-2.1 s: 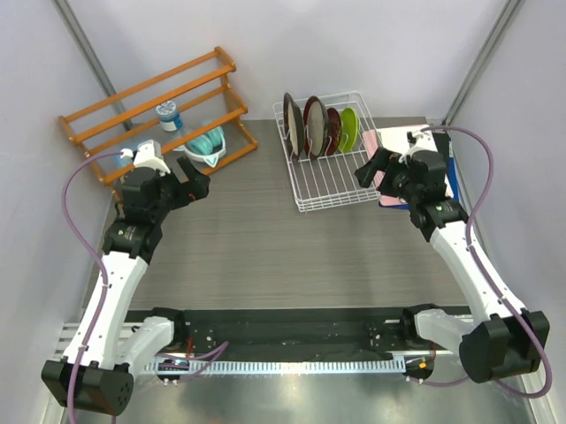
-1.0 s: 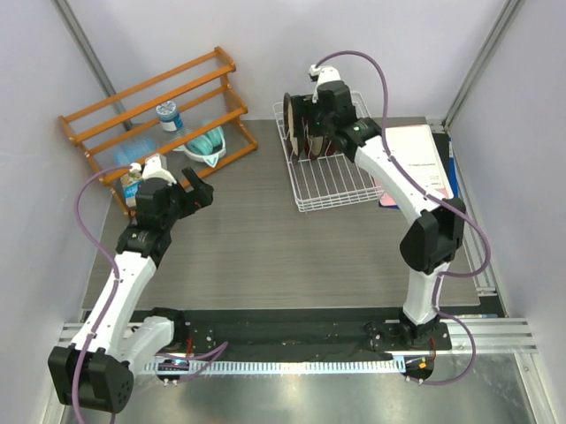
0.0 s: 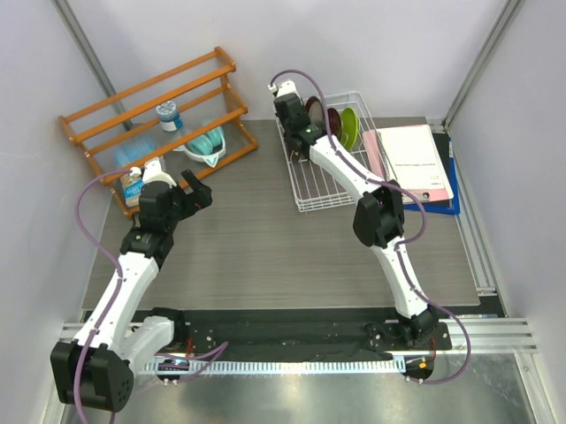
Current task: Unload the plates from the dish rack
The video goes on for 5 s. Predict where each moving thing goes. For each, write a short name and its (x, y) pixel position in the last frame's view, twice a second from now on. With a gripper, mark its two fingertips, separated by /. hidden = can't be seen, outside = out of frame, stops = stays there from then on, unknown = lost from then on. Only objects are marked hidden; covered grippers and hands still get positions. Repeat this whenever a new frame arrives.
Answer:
dark-rimmed cream plate: (294, 127) (294, 127) (292, 127) (292, 127) (304, 114) (287, 166) (270, 206) (254, 207) (246, 212) (224, 237) (227, 234)
robot's left gripper: (181, 200)/(208, 188) (181, 203)/(208, 190) (180, 203)/(207, 190) (180, 204)/(207, 191) (185, 202)/(211, 190) (206, 199)/(227, 190) (218, 210)/(235, 203) (226, 218)/(231, 216) (224, 213)/(225, 212) (199, 237)/(200, 237) (199, 235)/(201, 234)
robot's right gripper: (296, 127)/(304, 123) (298, 125)/(303, 123) (293, 122)/(294, 121) (296, 121)/(297, 121) (318, 95)/(320, 95) (311, 149)/(312, 148) (294, 193)/(296, 193) (280, 199)/(281, 198) (276, 200)/(286, 199) (291, 177)/(312, 176) (314, 165)/(336, 167)

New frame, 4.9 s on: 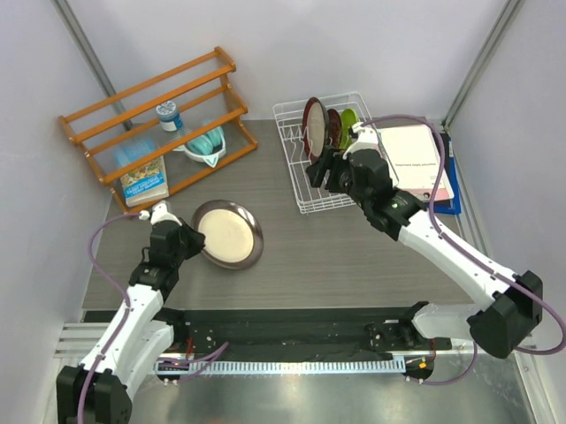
red-rimmed cream plate: (316, 128) (316, 128) (316, 128) (316, 128) (315, 128) (313, 128) (315, 130) (319, 126) (330, 125) (299, 169) (274, 195)
robot's left gripper: (200, 235)/(202, 234) (197, 234)/(202, 231) (197, 234)/(205, 230) (191, 237)/(208, 228) (181, 226)/(203, 213) (180, 226)/(203, 213) (181, 226)/(204, 213) (182, 226)/(205, 213) (187, 223)/(210, 211) (209, 209)/(231, 202) (227, 215)/(243, 210)
robot's right gripper: (309, 168)/(332, 170) (322, 153)/(344, 155) (319, 148)/(340, 149) (316, 130)/(337, 130) (319, 125)/(327, 124) (315, 126)/(322, 125) (318, 126)/(324, 125) (322, 120)/(329, 119) (334, 113)/(342, 112) (308, 163)/(315, 163) (285, 197)/(289, 198)

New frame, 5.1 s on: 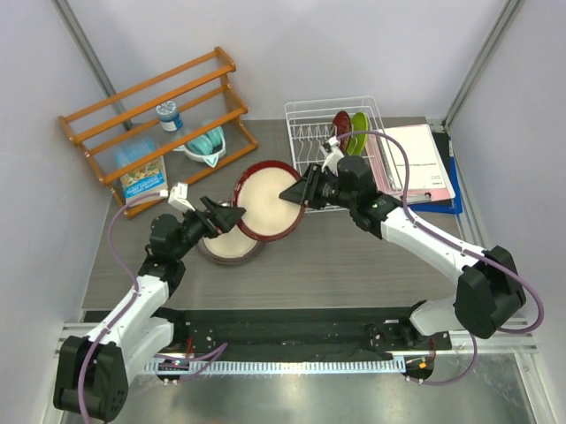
red-rimmed cream plate: (269, 201) (264, 202) (259, 205) (246, 215) (233, 228) stops
robot's left gripper: (228, 213)/(244, 208) (240, 206)/(246, 204) (236, 202)/(238, 201) (218, 206)/(221, 205) (209, 220)/(213, 218) (207, 223)/(216, 219) (204, 234)/(219, 227) (197, 226)/(222, 215) (192, 220)/(219, 209) (197, 214)/(223, 204) (202, 217)/(227, 207)
robot's right gripper: (281, 195)/(286, 196) (275, 203)/(278, 206) (273, 204)/(276, 208) (281, 199)/(292, 204) (291, 189)/(303, 190) (294, 192)/(307, 193) (300, 184)/(314, 185) (325, 149)/(344, 151) (339, 131)/(359, 132) (347, 132)/(361, 131) (351, 129)/(352, 129)

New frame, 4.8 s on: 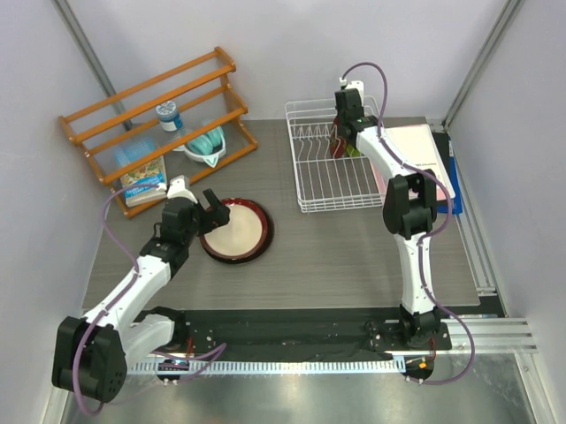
red floral plate: (341, 133) (342, 133) hidden (326, 156) (296, 181) (285, 191) (283, 191) (269, 198) (259, 206) (235, 223) (237, 227)
robot's left gripper: (201, 218)/(227, 208) (202, 217)/(227, 207) (202, 216)/(227, 206) (222, 215)/(244, 206) (239, 220)/(258, 213) (243, 218)/(262, 211) (235, 211)/(255, 205) (250, 206)/(255, 204) (246, 200)/(248, 200) (220, 221)/(222, 220) (217, 223)/(224, 221)
robot's right gripper: (352, 129)/(352, 129) (350, 127)/(351, 127) (361, 117)/(362, 117) (345, 152)/(346, 152) (310, 189)/(311, 189) (303, 185)/(303, 186) (303, 188)/(303, 188) (284, 200)/(285, 200) (280, 199)/(288, 200) (293, 193)/(308, 195) (300, 191)/(317, 193)

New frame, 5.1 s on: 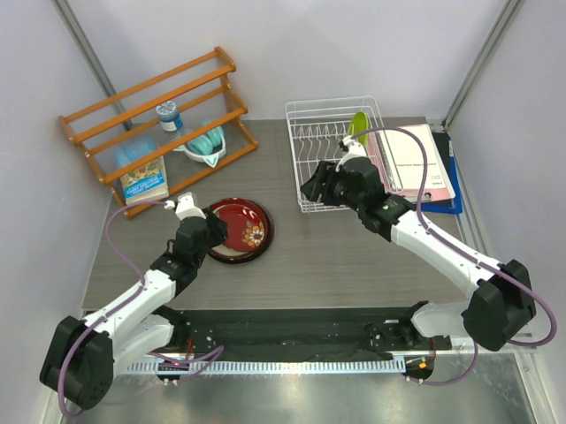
lime green plate: (358, 134) (358, 134) (358, 134) (358, 134) (359, 133) (363, 129) (356, 122) (305, 172) (277, 203) (267, 205) (259, 207)
robot's left gripper: (214, 226)/(225, 222) (204, 231)/(228, 221) (216, 214)/(242, 208) (231, 216)/(255, 212) (233, 214)/(257, 210) (231, 215)/(255, 212) (228, 214)/(253, 210) (234, 213)/(256, 209) (239, 212)/(259, 208) (251, 208)/(252, 208) (241, 210)/(241, 210)
robot's right gripper: (303, 187)/(320, 189) (339, 155)/(358, 159) (359, 130)/(378, 134) (366, 135)/(377, 136) (369, 131)/(371, 131) (376, 125)/(378, 125) (373, 122)/(375, 122) (325, 172)/(327, 172) (296, 201)/(297, 201) (291, 206)/(292, 206) (281, 208)/(296, 209)

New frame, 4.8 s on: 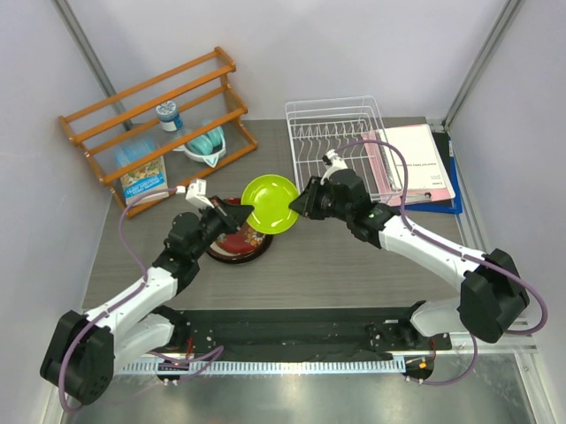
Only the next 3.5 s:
lime green plate: (270, 204) (245, 211) (240, 222) (238, 224) (241, 227) stops
robot's left gripper: (250, 206)/(251, 206) (225, 214)/(226, 214) (221, 226)/(221, 226) (220, 226)/(223, 225) (212, 230)/(226, 225) (197, 223)/(225, 214) (185, 201)/(217, 195) (187, 211)/(219, 208)
robot's right gripper: (290, 206)/(294, 206) (285, 206)/(303, 206) (293, 203)/(313, 204) (297, 207)/(317, 207) (301, 208)/(323, 208) (318, 204)/(345, 204) (372, 210)/(406, 216) (391, 207)/(422, 218)

